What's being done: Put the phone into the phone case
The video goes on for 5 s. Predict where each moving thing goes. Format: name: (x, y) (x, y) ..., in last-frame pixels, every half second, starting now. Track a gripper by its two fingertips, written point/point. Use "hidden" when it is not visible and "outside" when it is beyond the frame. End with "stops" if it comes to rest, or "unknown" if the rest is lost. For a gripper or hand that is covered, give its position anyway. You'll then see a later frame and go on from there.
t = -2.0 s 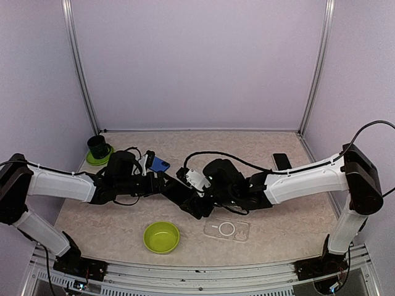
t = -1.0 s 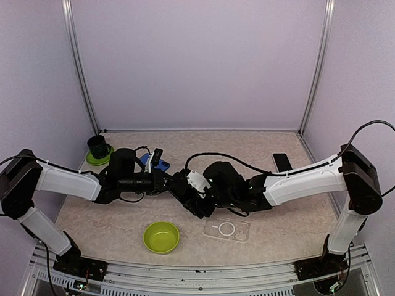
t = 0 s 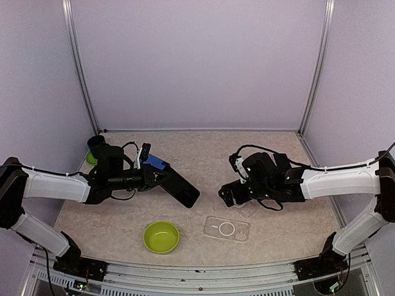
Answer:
black phone: (178, 187) (178, 187) (176, 188) (175, 189) (175, 189) (174, 192) (174, 193) (173, 194) (173, 192) (176, 188) (188, 189)
clear phone case: (238, 202) (238, 202) (237, 200) (234, 197) (233, 197) (231, 196) (228, 197) (218, 203) (205, 207) stops
robot's left gripper: (169, 176)/(170, 175) (167, 176)/(168, 175) (166, 177)/(167, 176) (164, 178)/(164, 177) (164, 179)/(164, 178) (163, 182)/(164, 181) (163, 183)/(164, 182) (163, 183)/(164, 182) (162, 180)/(163, 180) (166, 179)/(167, 178) (177, 181)/(178, 180)
robot's right gripper: (219, 193)/(242, 184) (241, 203)/(264, 203) (252, 211)/(268, 214) (247, 207)/(257, 209) (247, 203)/(257, 205) (244, 199)/(257, 203) (244, 199)/(249, 200) (236, 200)/(239, 201) (221, 202)/(225, 202) (217, 203)/(228, 202) (224, 199)/(243, 200)

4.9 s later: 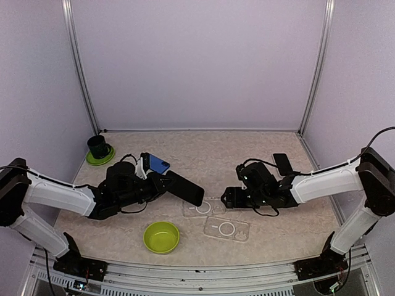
black phone: (183, 189) (198, 191) (202, 196) (202, 197) (203, 197) (205, 197) (207, 196) (206, 196) (206, 197) (207, 203) (205, 202)
robot's left gripper: (173, 180)/(174, 179) (188, 183)/(190, 182) (193, 189)/(195, 188) (194, 190)/(195, 189) (195, 191)/(197, 190) (198, 191)/(199, 190) (200, 189)/(202, 188) (199, 190)/(200, 189) (197, 189)/(199, 188) (198, 198)/(199, 197) (196, 195)/(197, 194)
robot's right gripper: (222, 198)/(240, 198) (233, 203)/(249, 204) (238, 203)/(242, 204) (231, 207)/(234, 207) (225, 209)/(227, 210) (223, 210)/(226, 210) (223, 207)/(226, 207) (224, 203)/(227, 203) (222, 200)/(229, 200) (227, 198)/(237, 199) (225, 204)/(237, 205)

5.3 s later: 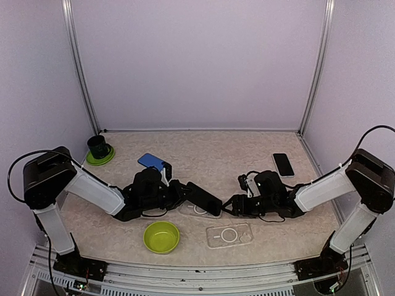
black phone: (202, 199) (202, 199) (200, 199) (198, 199) (196, 202) (196, 204) (194, 201) (190, 203) (190, 208) (194, 208) (199, 207)
clear phone case: (200, 208) (200, 209) (199, 211) (198, 212) (196, 214) (196, 213) (194, 207) (190, 206) (190, 210) (194, 209) (199, 207)
robot's left gripper: (193, 191)/(194, 190) (191, 192)/(192, 190) (188, 190)/(189, 189) (188, 193)/(188, 192) (184, 196)/(185, 195) (184, 199)/(185, 198) (181, 197)/(182, 196) (174, 199)/(177, 194) (162, 195)/(168, 186) (154, 186)/(163, 179) (178, 195)/(185, 195)
robot's right gripper: (222, 207)/(234, 209) (209, 204)/(219, 208) (205, 199)/(210, 203) (204, 198)/(210, 204) (202, 197)/(207, 205) (202, 199)/(207, 207) (204, 197)/(205, 201) (201, 194)/(202, 196) (200, 199)/(201, 201) (205, 194)/(206, 194) (209, 194)/(210, 194)

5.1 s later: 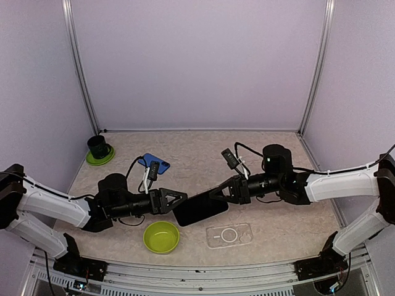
robot's left gripper: (180, 196)/(186, 196) (189, 203)/(190, 205) (190, 205)/(190, 206) (188, 204)/(188, 204) (184, 206)/(184, 206) (182, 201)/(184, 202) (183, 202)/(185, 202) (186, 204)/(188, 204) stops
robot's right gripper: (210, 195)/(210, 194) (215, 195)/(215, 194) (217, 194)/(217, 193) (216, 195)/(216, 192) (213, 199)/(213, 199) (213, 198)/(213, 197) (215, 200)/(215, 199) (217, 201)/(217, 200) stops

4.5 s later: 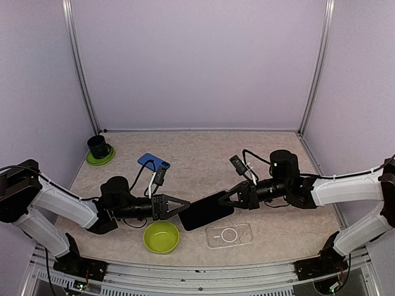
black phone: (206, 210) (207, 210) (209, 206) (212, 196) (210, 184) (206, 179) (205, 182) (205, 186) (204, 190) (203, 194) (203, 195)
clear phone case: (206, 210) (207, 210) (209, 206) (212, 197) (210, 184) (206, 180) (205, 183) (205, 186) (204, 190) (203, 194) (203, 195)
robot's left gripper: (188, 204)/(189, 204) (188, 204)/(189, 204) (189, 201)/(190, 202) (186, 194)/(188, 195) (187, 195)/(188, 196) (188, 193)/(186, 195) (186, 195)/(185, 195) (186, 198)/(186, 198) (186, 198)/(187, 198) (183, 190)/(181, 191) (181, 192)/(178, 192)
robot's right gripper: (219, 201)/(219, 200) (220, 201)/(220, 200) (222, 198)/(222, 197) (226, 189)/(226, 188) (228, 174)/(227, 173) (222, 173)/(222, 173) (221, 175)/(220, 176) (219, 180)/(217, 181) (216, 180)/(215, 180) (216, 185)/(215, 185) (215, 186)/(214, 186)

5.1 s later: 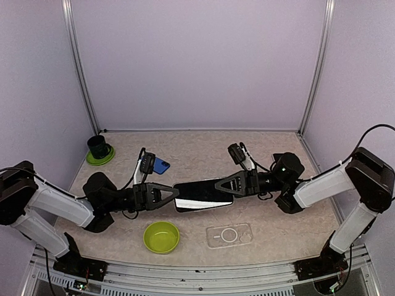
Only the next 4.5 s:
black phone: (203, 195) (204, 195) (206, 196) (207, 194) (209, 193) (210, 192) (209, 195) (207, 201) (196, 195) (193, 191)
clear phone case: (203, 195) (204, 196) (206, 196) (207, 195) (209, 193) (210, 192) (209, 196) (207, 201) (196, 196) (193, 192)
robot's left gripper: (181, 192)/(179, 192) (181, 193)/(181, 193) (182, 190)/(182, 190) (180, 184)/(181, 184) (184, 192)/(184, 193) (190, 198)/(190, 199) (188, 197)/(190, 197) (191, 197)/(191, 197) (180, 193)/(180, 193) (176, 188)/(176, 188)
robot's right gripper: (215, 186)/(214, 186) (211, 187)/(209, 189) (210, 187)/(210, 187) (212, 183)/(212, 183) (216, 181)/(215, 182) (216, 182)/(216, 182) (215, 186)/(215, 186) (212, 192)/(212, 192) (211, 195)/(210, 193) (211, 198)/(211, 197)

